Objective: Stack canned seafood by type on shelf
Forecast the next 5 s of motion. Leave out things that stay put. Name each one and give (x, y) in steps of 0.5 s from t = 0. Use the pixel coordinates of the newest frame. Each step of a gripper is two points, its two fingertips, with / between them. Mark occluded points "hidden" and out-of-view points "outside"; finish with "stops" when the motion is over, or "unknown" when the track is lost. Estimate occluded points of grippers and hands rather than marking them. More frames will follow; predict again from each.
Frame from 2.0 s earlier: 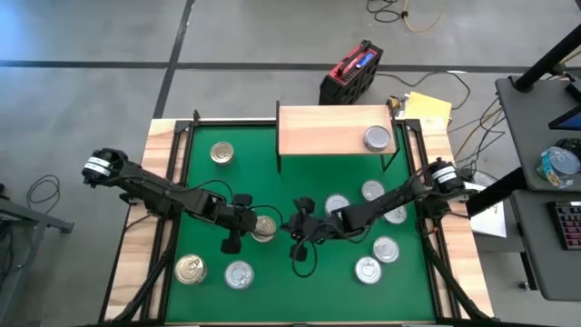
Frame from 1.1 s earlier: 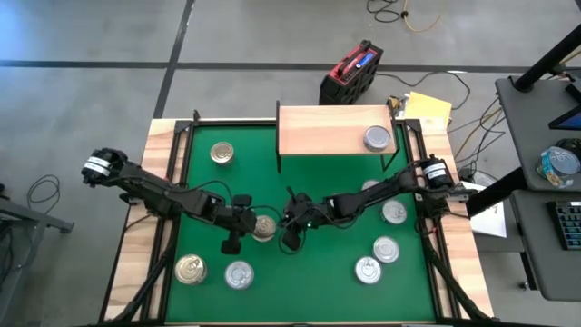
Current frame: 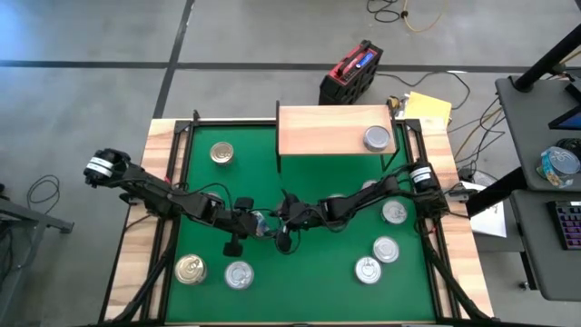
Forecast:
gold-lid can with blue and white label: (258, 224) (261, 222) (264, 219) (270, 216) (289, 213) (304, 205) (311, 195) (310, 192) (305, 195) stops
robot's left gripper: (256, 233)/(256, 233) (258, 231)/(258, 231) (258, 232)/(258, 232) (256, 233)/(256, 233) (265, 220)/(265, 220) (280, 189)/(280, 190) (289, 203)/(286, 213) (297, 206)/(296, 210) (301, 200)/(298, 201) stops
robot's right gripper: (263, 233)/(268, 217) (258, 233)/(263, 217) (261, 230)/(263, 220) (273, 227)/(275, 216) (294, 227)/(295, 217) (313, 204)/(312, 199) (320, 200)/(317, 198) (318, 193)/(313, 193) (313, 199)/(309, 199) (311, 198)/(306, 198) (310, 195)/(305, 194)

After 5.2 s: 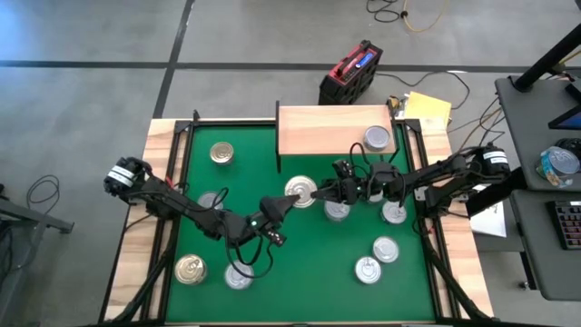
gold-lid can with blue and white label: (300, 193) (288, 202) (272, 223) (275, 225) (278, 227) (281, 228) (282, 223) (283, 221) (287, 213) (295, 188) (304, 146)
robot's left gripper: (299, 195)/(298, 198) (289, 188)/(292, 194) (267, 222)/(267, 234) (259, 226)/(259, 238) (276, 225)/(276, 236) (277, 224)/(277, 235) (277, 218)/(278, 230) (278, 219)/(279, 231) (277, 200)/(281, 218) (266, 179)/(275, 194) (245, 164)/(258, 175)
robot's right gripper: (310, 195)/(305, 194) (312, 202)/(306, 199) (312, 234)/(305, 221) (301, 231)/(299, 219) (294, 237)/(291, 222) (292, 235)/(289, 218) (295, 232)/(292, 214) (293, 229)/(291, 214) (294, 222)/(293, 208) (305, 192)/(305, 180) (309, 153)/(311, 141)

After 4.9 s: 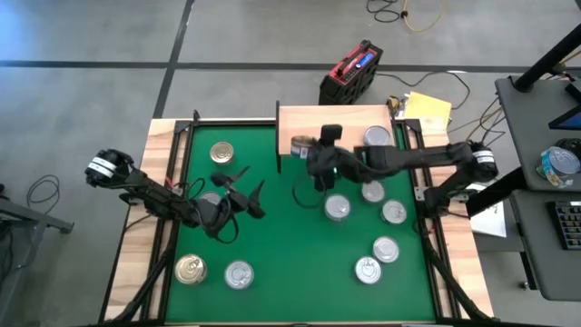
robot's left gripper: (250, 167)/(263, 179) (244, 164)/(257, 175) (260, 174)/(271, 188) (261, 175)/(271, 188) (261, 175)/(271, 188) (261, 175)/(271, 188) (261, 175)/(271, 187) (261, 175)/(271, 187) (262, 175)/(271, 188) (264, 178)/(273, 191) (276, 200)/(277, 203)
robot's right gripper: (309, 157)/(311, 145) (311, 148)/(312, 136) (310, 148)/(310, 137) (310, 150)/(310, 138) (308, 150)/(309, 135) (308, 149)/(309, 134) (304, 152)/(307, 137) (305, 150)/(308, 133) (302, 149)/(307, 129) (303, 137)/(306, 127) (306, 130)/(306, 130)

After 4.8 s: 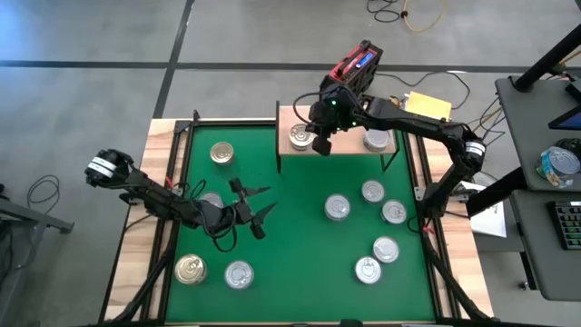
robot's left gripper: (271, 189)/(277, 201) (276, 199)/(276, 199) (274, 195)/(274, 195) (274, 195)/(274, 195) (274, 195)/(274, 195) (278, 203)/(278, 203) stops
robot's right gripper: (306, 130)/(306, 130) (314, 124)/(314, 124) (316, 131)/(316, 131) (314, 139)/(314, 139) (313, 147)/(313, 147) (297, 143)/(297, 143) (296, 130)/(296, 130) (300, 124)/(300, 124) (304, 125)/(304, 124) (305, 137)/(305, 136) (298, 135)/(298, 135)

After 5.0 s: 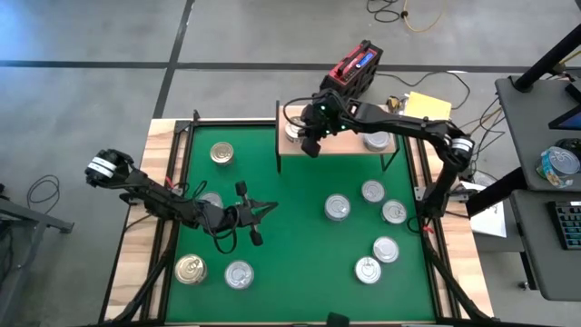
gold-lid can with blue and white label: (297, 130) (293, 128) (293, 126) (293, 122) (292, 119) stops
robot's right gripper: (298, 135)/(298, 135) (294, 132)/(294, 132) (295, 129)/(295, 129) (292, 127)/(292, 127) (291, 122)/(292, 122) (290, 121)/(290, 121) (290, 118)/(290, 118) (290, 117)/(290, 117) (291, 113)/(291, 113) (300, 146)/(300, 146) (320, 182)/(320, 182)

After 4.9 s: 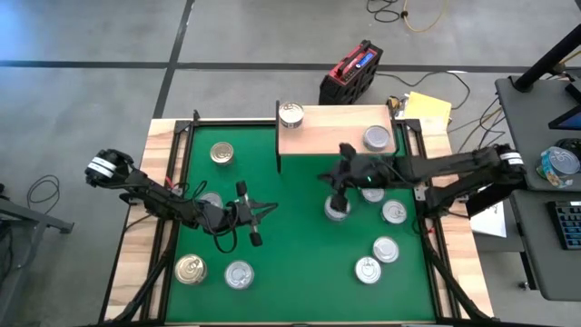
robot's left gripper: (278, 205)/(278, 205) (280, 211)/(280, 211) (295, 222)/(295, 222) (314, 218)/(314, 218) (315, 216)/(315, 216) (315, 217)/(315, 217) (315, 217)/(315, 217) (323, 212)/(323, 212) (327, 213)/(327, 213) (324, 216)/(324, 216) (324, 221)/(324, 221)
robot's right gripper: (317, 177)/(317, 177) (330, 196)/(330, 196) (338, 203)/(338, 203) (350, 206)/(350, 206) (357, 195)/(357, 195) (353, 197)/(353, 197) (342, 202)/(342, 202) (342, 202)/(342, 202) (342, 203)/(342, 202) (339, 202)/(339, 202) (334, 206)/(334, 206)

